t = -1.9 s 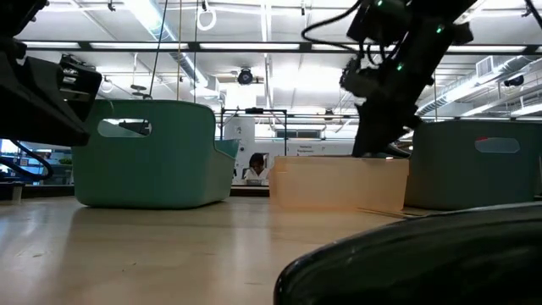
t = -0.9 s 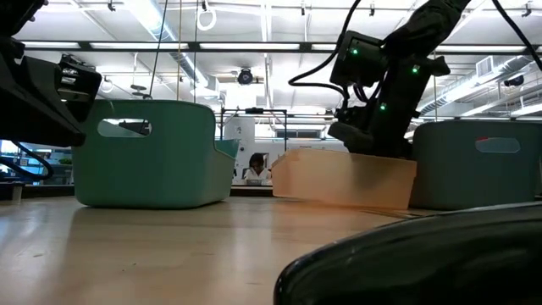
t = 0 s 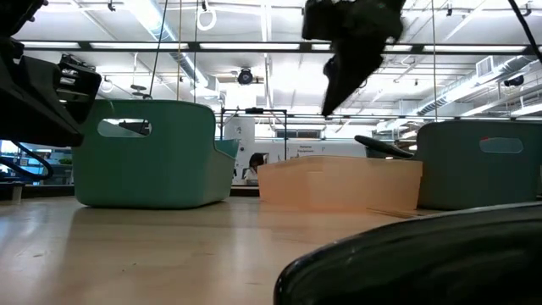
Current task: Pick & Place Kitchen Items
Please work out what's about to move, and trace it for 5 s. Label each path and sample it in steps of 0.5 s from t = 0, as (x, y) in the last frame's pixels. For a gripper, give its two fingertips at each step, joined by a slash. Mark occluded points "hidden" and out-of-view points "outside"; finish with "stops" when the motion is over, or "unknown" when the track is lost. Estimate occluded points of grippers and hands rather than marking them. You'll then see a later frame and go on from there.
robot's left gripper: (76, 143)/(72, 144) (68, 145)/(63, 146) (67, 145)/(64, 146) (67, 146)/(64, 146) (67, 145)/(64, 145) (68, 145)/(64, 145) (68, 145)/(63, 145) (62, 144)/(57, 145) (62, 143)/(57, 143) (66, 118)/(61, 118) outside
robot's right gripper: (330, 110)/(325, 115) (373, 130)/(356, 132) (367, 169)/(354, 166) (339, 169)/(337, 168) (325, 176)/(325, 176) (328, 173)/(326, 172) (341, 95)/(342, 108) (446, 116)/(456, 131) (460, 178)/(470, 180) (497, 176)/(492, 175) (473, 103)/(471, 103)

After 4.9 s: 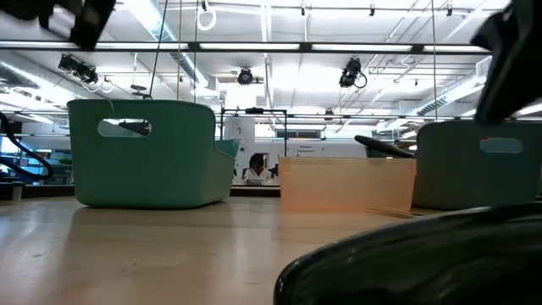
black serving spoon: (432, 261) (432, 261) (432, 261) (432, 261) (432, 261) (440, 263) (452, 262) (452, 187) hidden hidden hidden
robot's left gripper: outside outside outside (471, 48)/outside (466, 150)/outside (505, 280)/outside outside (458, 276)/outside outside outside outside
robot's right gripper: (482, 120)/(475, 121) (484, 70)/(483, 71) outside (469, 35)/(469, 36) (454, 59)/(453, 60) (450, 65)/(449, 66) (451, 67)/(450, 68) (451, 66)/(450, 67) stops

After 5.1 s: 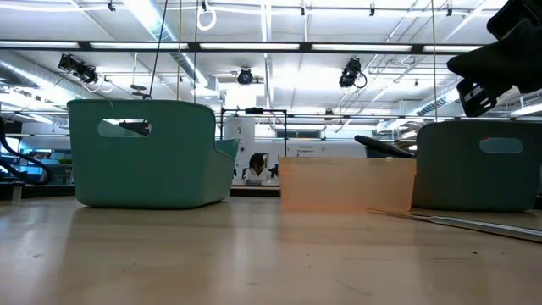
black serving spoon: hidden (207, 25) (263, 37) (308, 66) (313, 160) (308, 169) (307, 169) (307, 169) (307, 169) (307, 170) (312, 171)
robot's left gripper: outside (154, 22)/(151, 15) (207, 9)/(207, 6) (280, 28)/(280, 28) (309, 41)/(309, 41) (309, 36)/(309, 36) (308, 38)/(313, 29) (309, 105)/(324, 90) (292, 125)/(309, 116) (279, 140)/(296, 131) (281, 148)/(298, 140)

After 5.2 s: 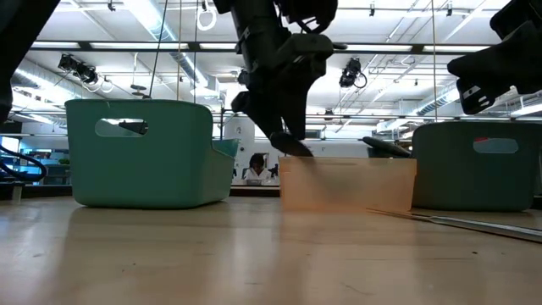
black serving spoon: (320, 172) (324, 172) (324, 172) (328, 171) (332, 171) (335, 171) (335, 168) (332, 165) (326, 167) (321, 170) (320, 170)
gray basket with handles: (462, 165) (462, 165) (462, 165) (462, 165) (462, 165) (468, 165) (476, 164) stops
black-handled utensil: (410, 155) (410, 155) (410, 155) (415, 155) (418, 155) (427, 154) (440, 152) (439, 153) stops
robot's left gripper: (279, 149)/(296, 142) (273, 150)/(288, 145) (270, 150)/(283, 148) (274, 149)/(282, 148) (281, 155)/(291, 154) (280, 162)/(287, 162) (278, 155)/(284, 154) (277, 138)/(283, 137) (278, 119)/(283, 118) (280, 122)/(287, 120) (310, 122)/(315, 119)

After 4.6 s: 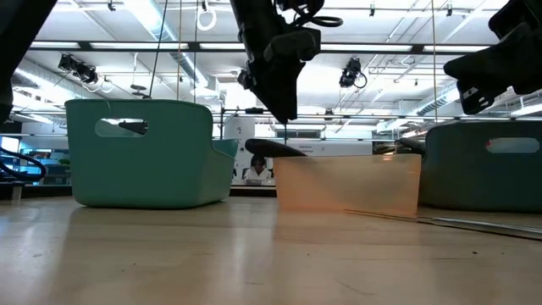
black serving spoon: (320, 170) (320, 170) (319, 170) (317, 170) (315, 170) (313, 152) (312, 75) (326, 52) (347, 84) (364, 123) (379, 135)
robot's left gripper: (282, 123)/(290, 120) (309, 128)/(313, 125) (322, 162)/(328, 164) (315, 175)/(319, 176) (313, 183)/(315, 184) (308, 174)/(308, 174) (301, 90)/(302, 90) (303, 64)/(302, 65) (320, 91)/(319, 93) (342, 125)/(340, 127) (362, 118)/(360, 120)
robot's right gripper: (446, 66)/(445, 67) (445, 67)/(444, 68) (439, 72)/(439, 73) (439, 74)/(439, 75) (439, 74)/(438, 75) (439, 74)/(438, 75) (440, 66)/(439, 66) (460, 33)/(458, 34) outside outside outside

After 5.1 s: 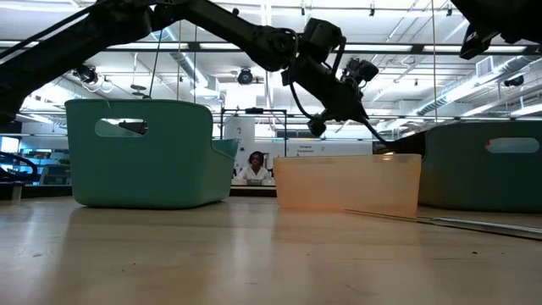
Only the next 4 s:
black serving spoon: (383, 134) (398, 138) (405, 149) (409, 149) (413, 150) (415, 150) (420, 150) (424, 152) (427, 155)
gray basket with handles: (473, 166) (473, 166) (461, 166) (467, 165) (474, 165) (477, 164) (482, 164) (485, 164) (486, 164)
robot's left gripper: (368, 116)/(365, 119) (385, 120)/(382, 122) (386, 130)/(384, 132) (401, 130)/(398, 133) (404, 131)/(399, 135) (409, 124)/(404, 130) (410, 129)/(402, 138) (413, 118)/(411, 121) (413, 140)/(411, 143)
robot's right gripper: outside outside outside outside outside outside (443, 0)/(442, 2) stops

